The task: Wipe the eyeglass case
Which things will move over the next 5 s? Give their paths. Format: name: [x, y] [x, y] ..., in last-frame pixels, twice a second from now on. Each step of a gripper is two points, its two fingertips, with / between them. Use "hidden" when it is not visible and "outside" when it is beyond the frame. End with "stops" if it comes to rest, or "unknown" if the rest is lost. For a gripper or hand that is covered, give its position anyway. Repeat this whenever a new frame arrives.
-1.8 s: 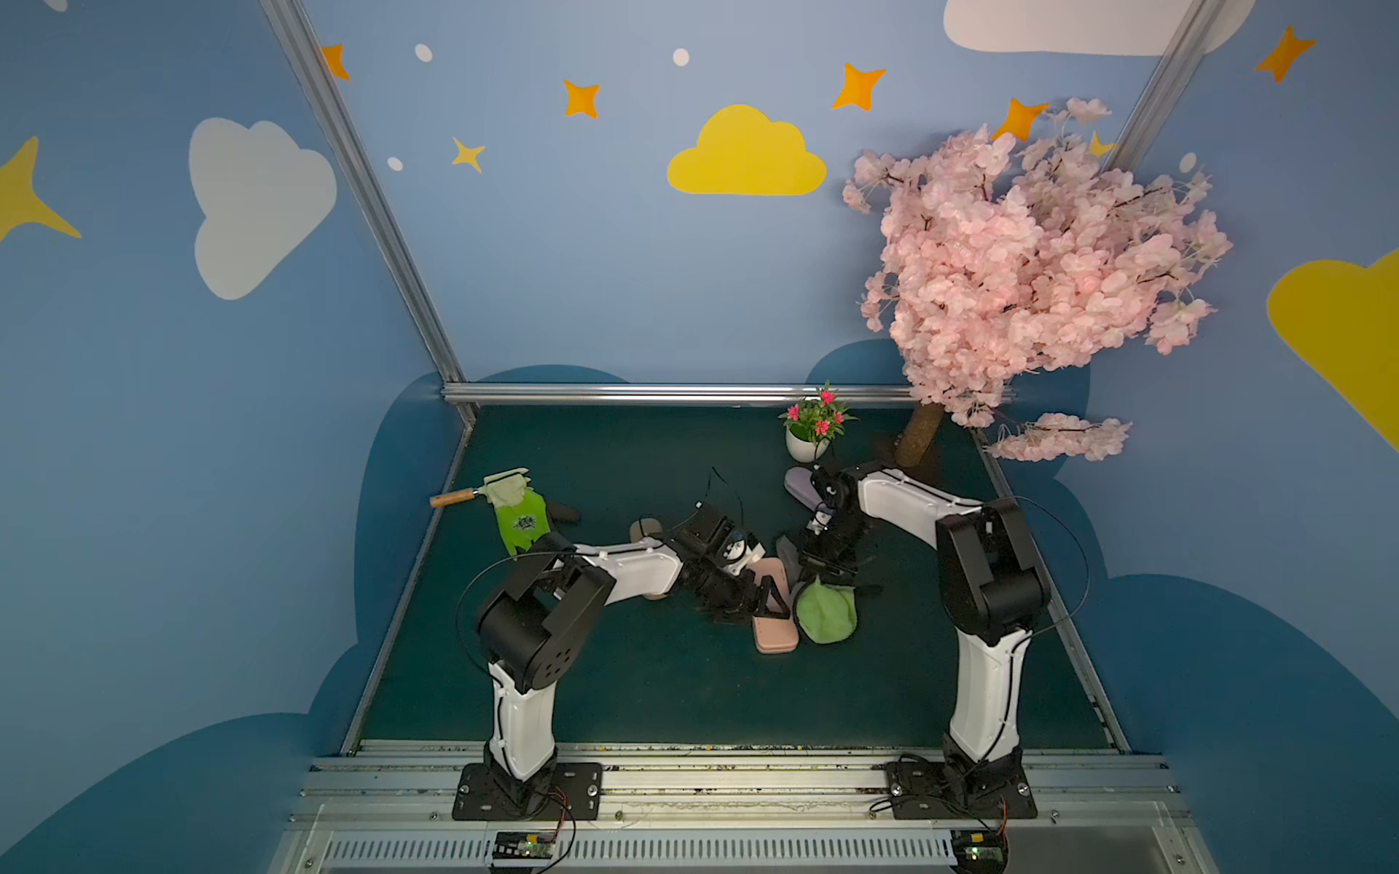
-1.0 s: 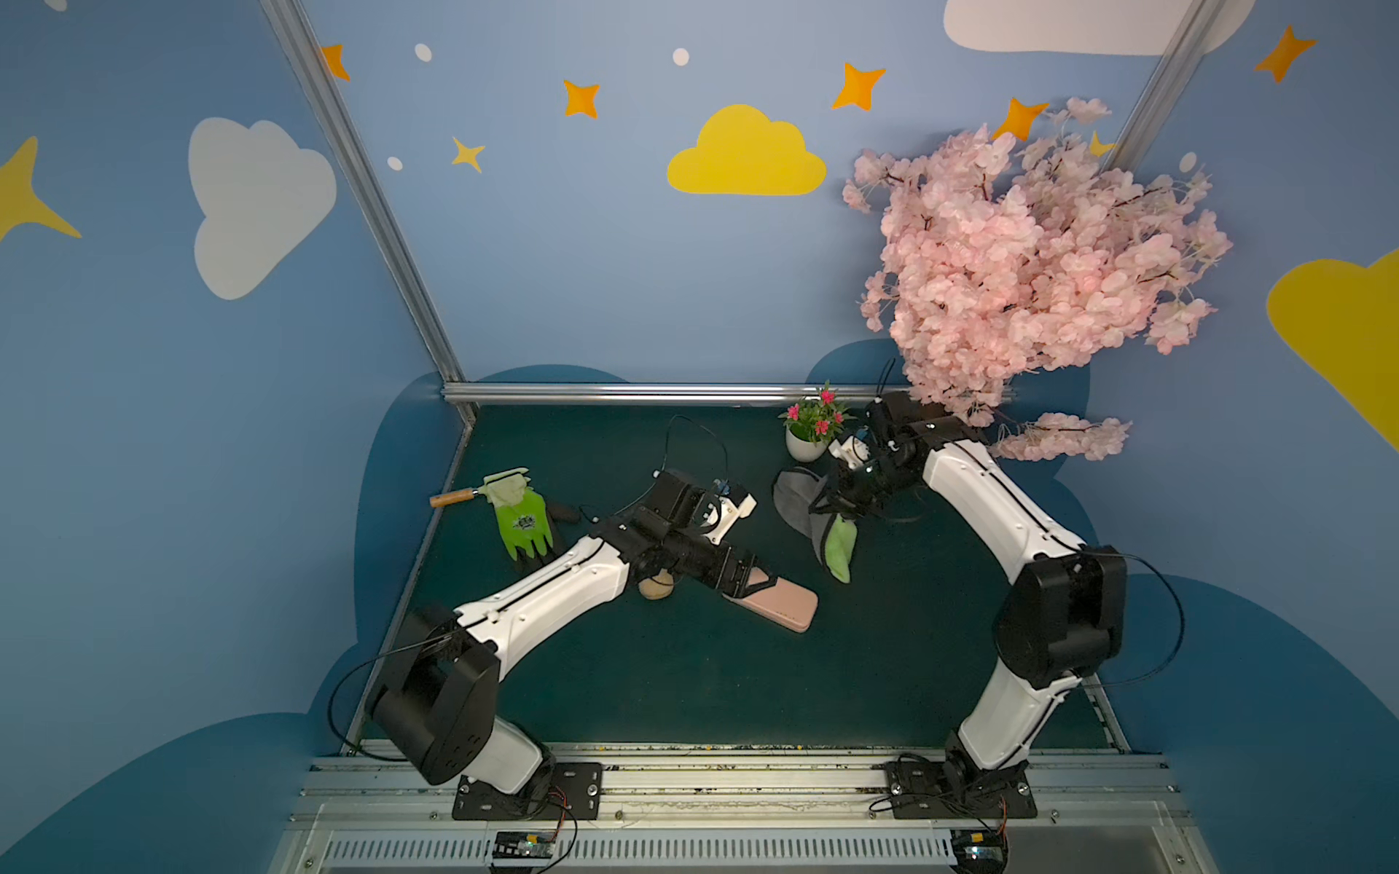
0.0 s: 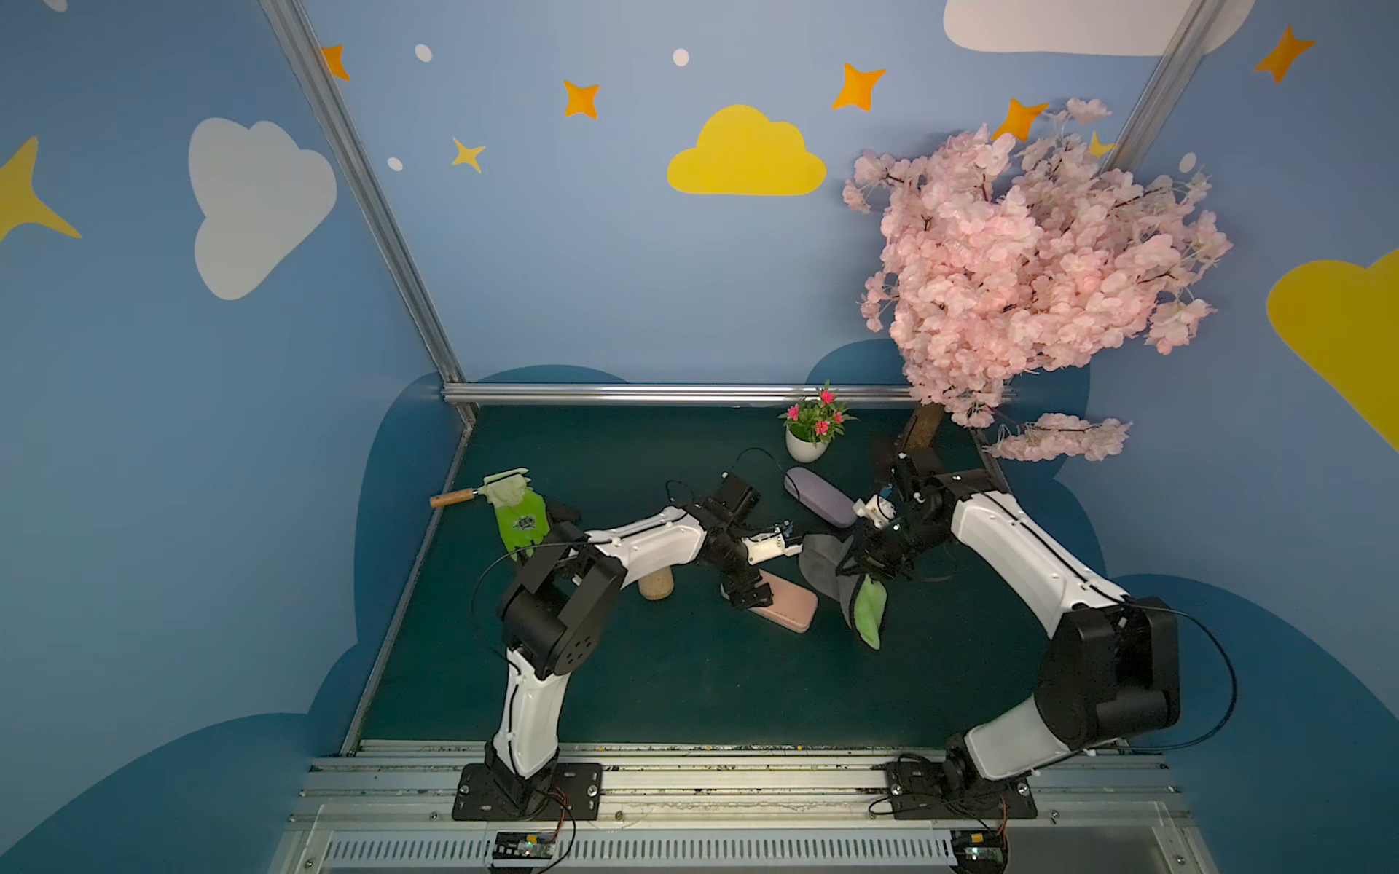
pink eyeglass case: [769, 597] [769, 617] [759, 627] [758, 628] [749, 634] [748, 627] [745, 614] [739, 599] stops
green and grey cloth: [844, 583] [843, 585] [826, 604] [789, 616] [793, 609] [782, 622] [774, 630] [774, 621] [782, 608] stops
left gripper: [739, 605]/[772, 597] [754, 643]/[765, 616] [746, 653]/[741, 618] [747, 654]/[741, 619] [742, 668]/[734, 629] [740, 657]/[735, 621] [736, 642]/[732, 609] [728, 631]/[721, 597] stops
right gripper: [839, 566]/[850, 575] [837, 567]/[848, 576] [826, 586]/[837, 595] [787, 594]/[798, 605] [792, 592]/[803, 603] [780, 601]/[791, 612] [770, 607]/[781, 617] [772, 605]/[783, 614] [771, 587]/[782, 596] [769, 592]/[780, 601] [780, 587]/[792, 596]

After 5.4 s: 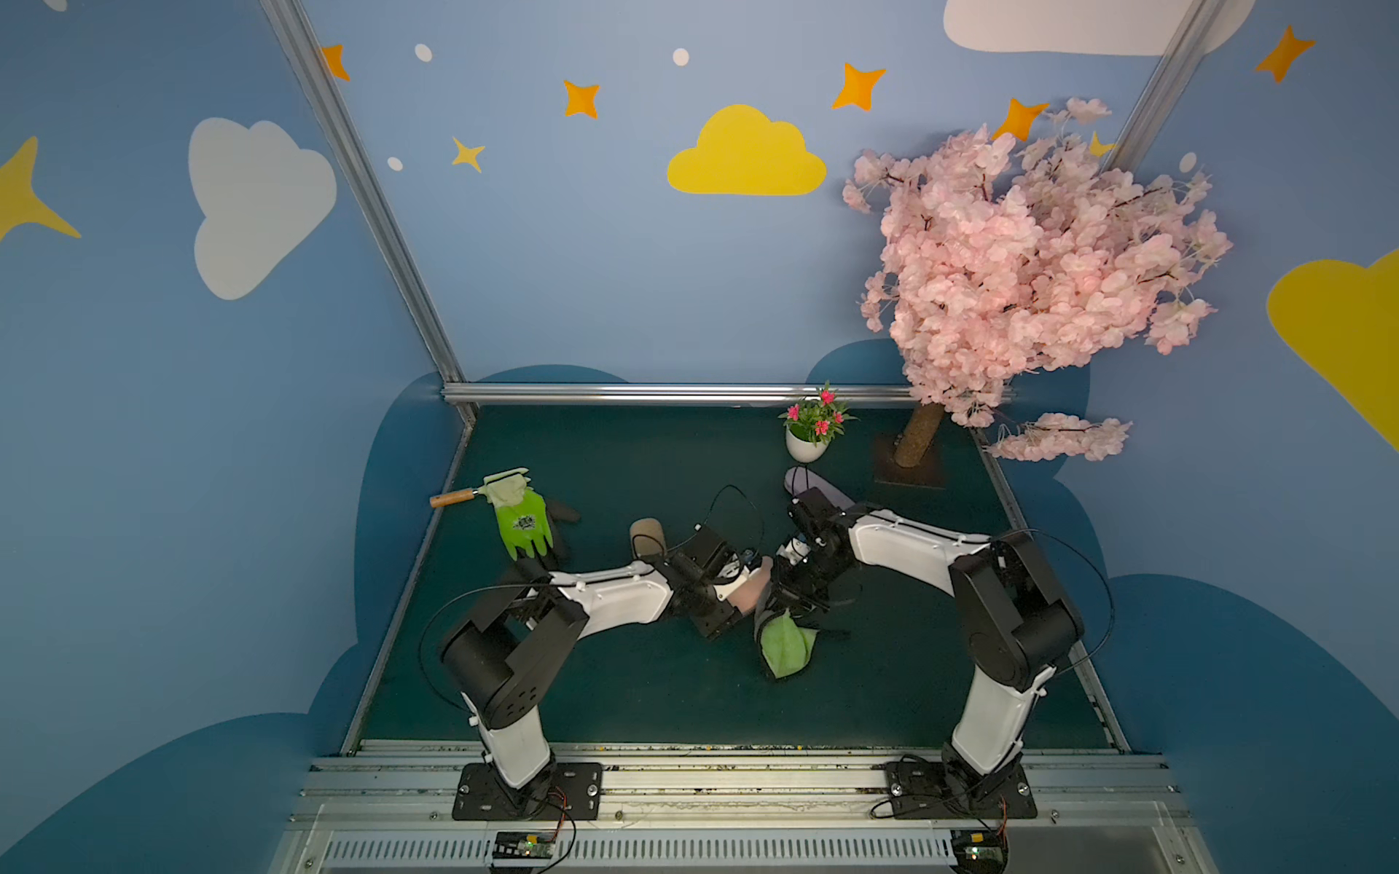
pink eyeglass case: [739, 597] [748, 595] [738, 596] [734, 589] [739, 587] [739, 583] [742, 576] [746, 575] [749, 564] [752, 583] [750, 586]
green and grey cloth: [783, 627] [803, 611] [784, 625] [787, 606] [790, 585] [775, 613] [772, 610] [774, 575] [781, 617] [783, 581] [769, 649]
left gripper: [730, 629]/[721, 597] [739, 627]/[732, 595] [743, 624]/[733, 591] [743, 614]/[731, 586] [748, 613]/[737, 587] [748, 605]/[738, 583] [753, 596]/[743, 581] [759, 599]/[749, 582] [762, 586]/[753, 572] [763, 603]/[754, 588] [761, 604]/[752, 590]
right gripper: [772, 601]/[785, 610] [795, 583]/[808, 591] [770, 597]/[783, 603] [772, 578]/[785, 585] [781, 562]/[794, 569] [767, 585]/[778, 594] [768, 581]/[779, 589] [771, 552]/[782, 561] [775, 584]/[786, 592] [774, 557]/[785, 565] [762, 610]/[772, 618]

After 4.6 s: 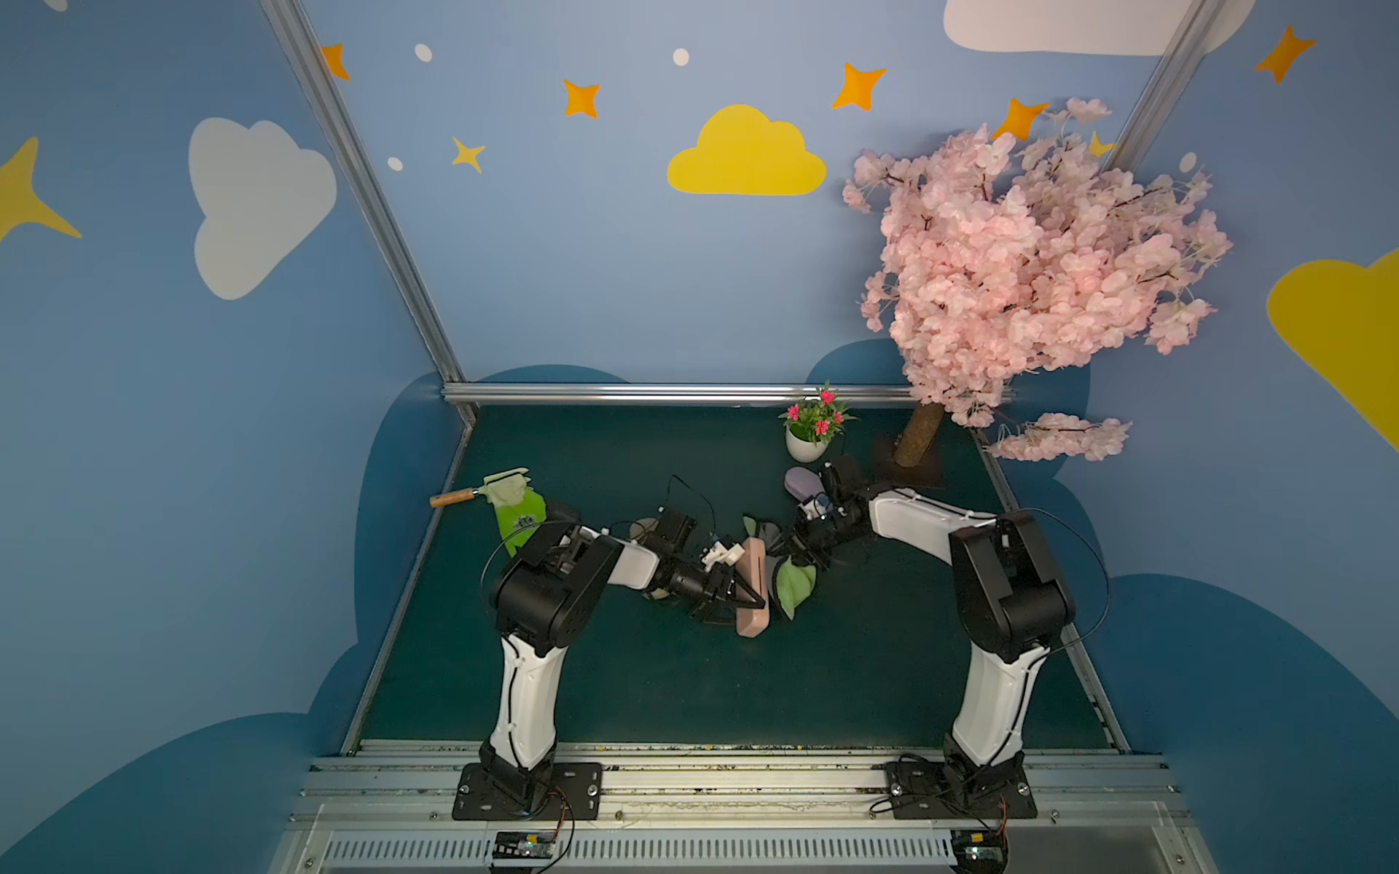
green and grey cloth: [783, 570] [765, 669] [776, 568] [772, 645] [783, 581] [776, 654] [788, 574] [778, 605] [780, 598] [766, 594] [755, 586]
right gripper: [774, 548]/[785, 557] [759, 625]/[769, 634] [767, 546]/[778, 555] [765, 608]/[776, 617] [773, 557]/[784, 566] [767, 616]/[778, 625] [776, 550]/[787, 558] [761, 575]/[772, 583] [761, 569]/[774, 578] [749, 574]/[762, 582] [739, 563]/[752, 569]

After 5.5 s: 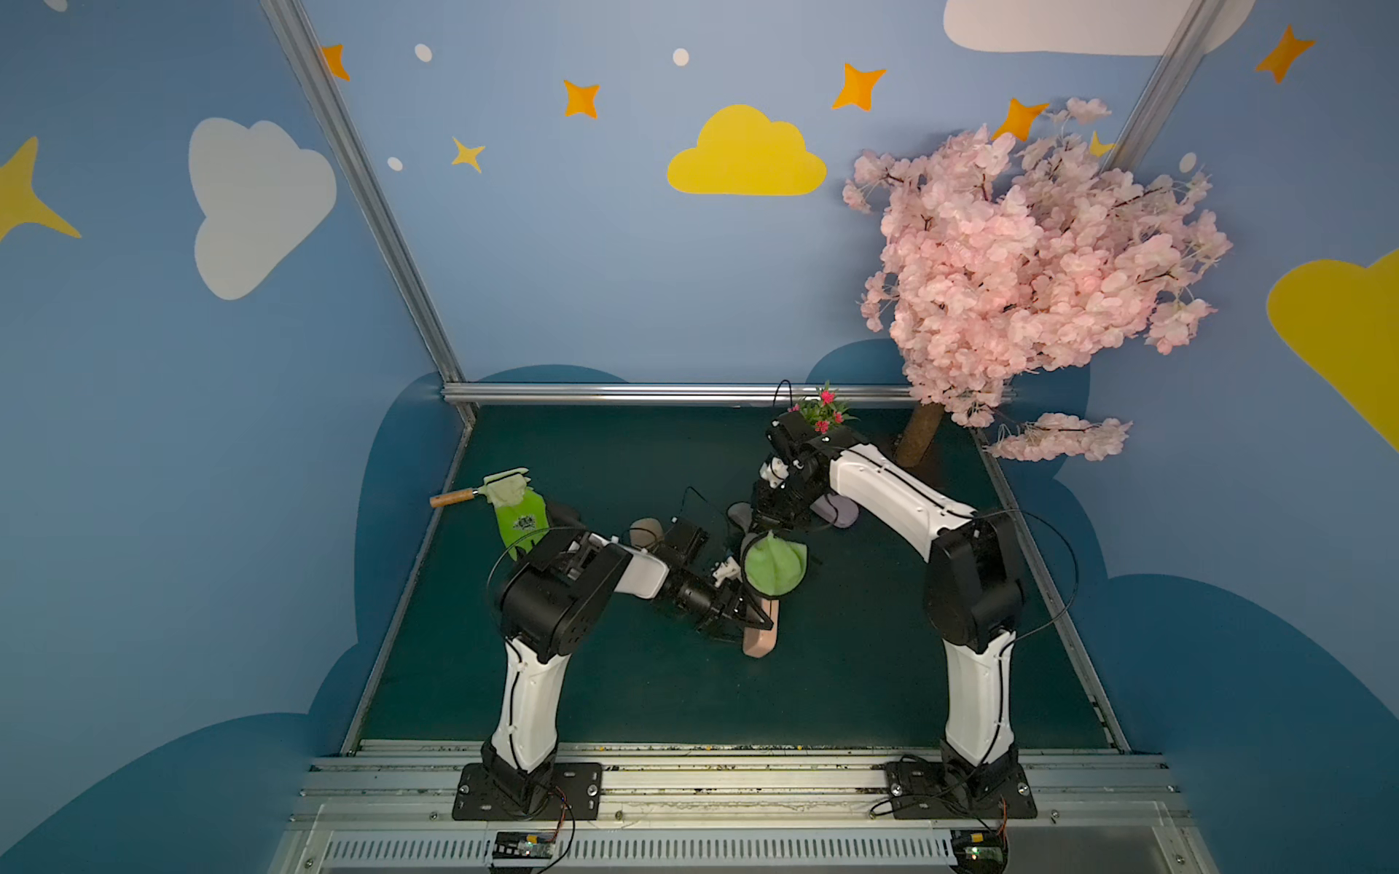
pink eyeglass case: [761, 605] [762, 616] [762, 626] [766, 612] [764, 604] [767, 590] [766, 562] [766, 572] [751, 586] stops
green and grey cloth: [767, 553] [756, 550] [767, 569] [794, 560] [810, 557] [816, 602] [769, 625] [771, 639] [779, 626] [785, 613] [788, 607]
left gripper: [772, 629]/[763, 612] [772, 639]/[764, 622] [766, 644]/[761, 629] [762, 624]/[759, 609] [761, 619]/[755, 603] [764, 604]/[759, 588] [768, 578]/[760, 562] [771, 588]/[762, 573] [764, 603]/[755, 590] stops
right gripper: [752, 524]/[765, 531] [753, 529]/[765, 536] [773, 557]/[784, 566] [799, 545]/[810, 554] [816, 540]/[827, 551] [821, 576]/[832, 587] [773, 591]/[784, 601] [770, 603]/[781, 613] [773, 598]/[784, 609] [778, 586]/[789, 596] [780, 582]/[790, 592]

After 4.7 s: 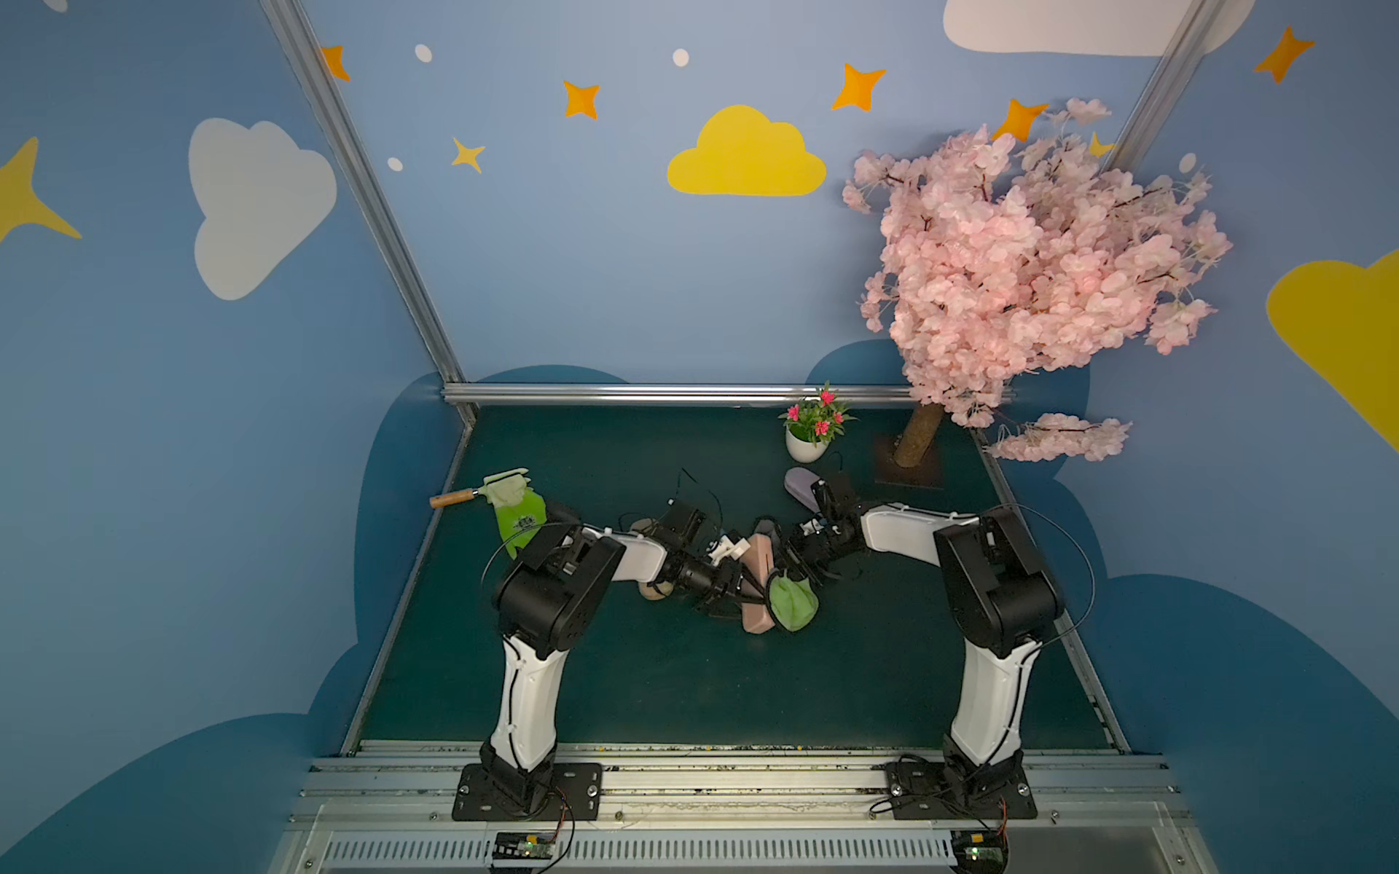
pink eyeglass case: [756, 583] [752, 583] [764, 587] [770, 591] [769, 592] [799, 587] [824, 587] [822, 591] [822, 592] [822, 592] [833, 590]
green and grey cloth: [787, 583] [789, 623] [805, 605] [812, 608] [828, 617] [876, 549] [866, 562] [844, 589] [840, 559] [808, 549] [802, 575]
left gripper: [767, 603]/[759, 588] [765, 601]/[756, 586] [775, 607]/[765, 587] [780, 613]/[770, 588] [783, 614]/[773, 584] [812, 608]/[806, 574] [834, 604]/[837, 572] [826, 600]/[835, 572] [705, 579]/[722, 559] [639, 577]/[678, 566] [646, 585]/[690, 578]
right gripper: [778, 559]/[789, 568] [780, 597]/[791, 607] [797, 576]/[808, 587] [804, 575]/[815, 585] [820, 582]/[831, 591] [874, 526]/[885, 535] [871, 538]/[881, 547] [856, 561]/[865, 572] [843, 534]/[853, 545] [804, 527]/[814, 536] [799, 554]/[810, 563]

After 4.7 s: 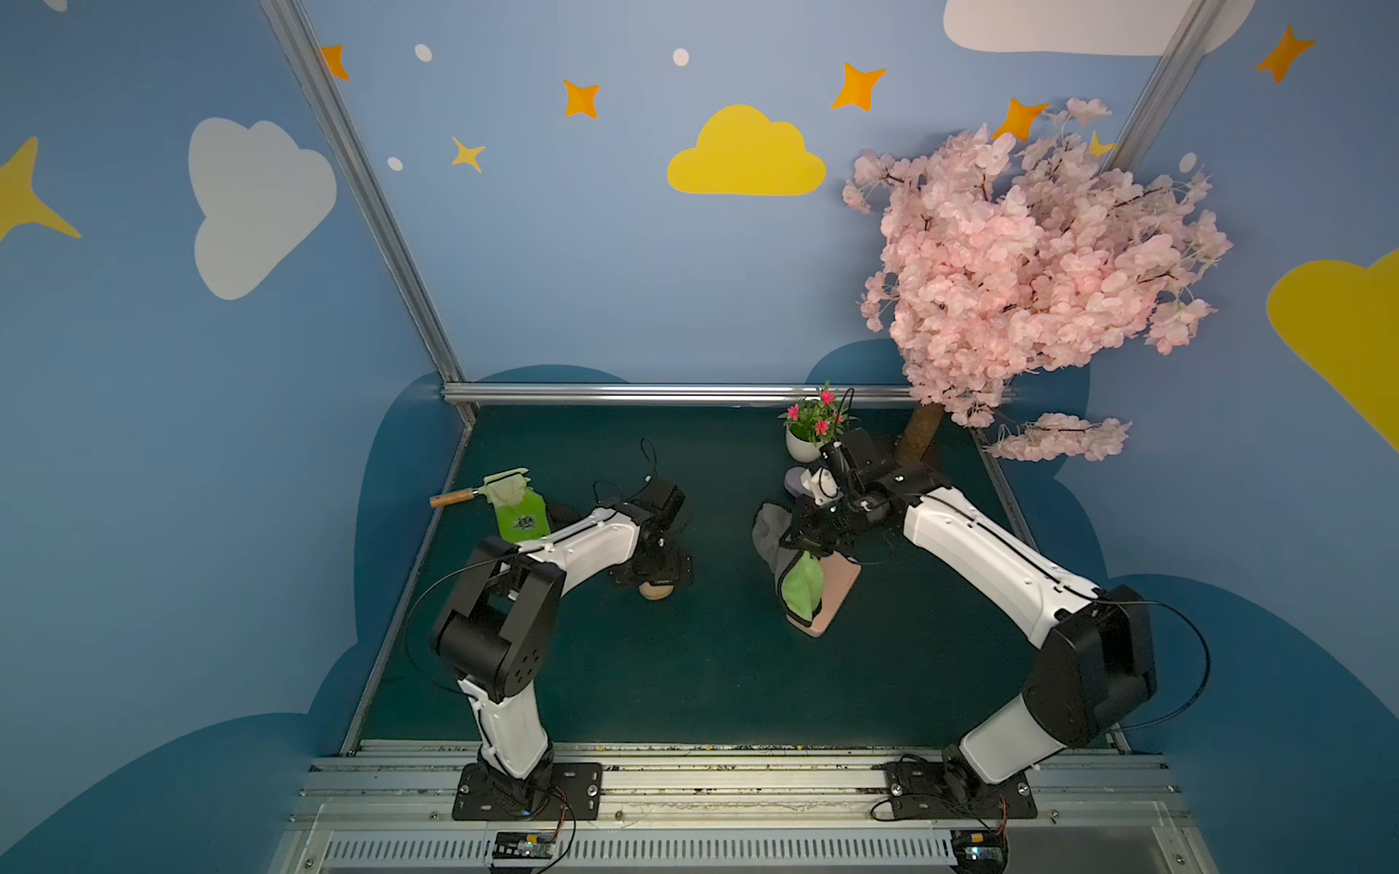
pink eyeglass case: [822, 592] [841, 588] [853, 586] stops
green and grey cloth: [789, 562] [811, 583] [803, 595] [765, 597] [754, 601] [754, 596] [751, 612] [764, 597] [754, 592] [750, 590] [756, 568]
tan eyeglass case: [651, 559] [666, 558] [696, 575] [728, 602] [728, 604] [730, 605] [729, 608] stops
left gripper: [638, 581]/[691, 575] [652, 588]/[689, 580] [686, 610]/[696, 592] [724, 639]/[708, 606] [724, 641]/[708, 608] [725, 644]/[708, 611] [724, 647]/[707, 615] stops
right gripper: [783, 540]/[794, 548] [810, 564]/[821, 573] [799, 576]/[810, 585] [755, 576]/[766, 584] [749, 579]/[760, 586] [746, 572]/[757, 581] [738, 583]/[749, 592] [756, 574]/[767, 583] [741, 570]/[752, 579] [745, 575]/[756, 583] [745, 548]/[759, 555]

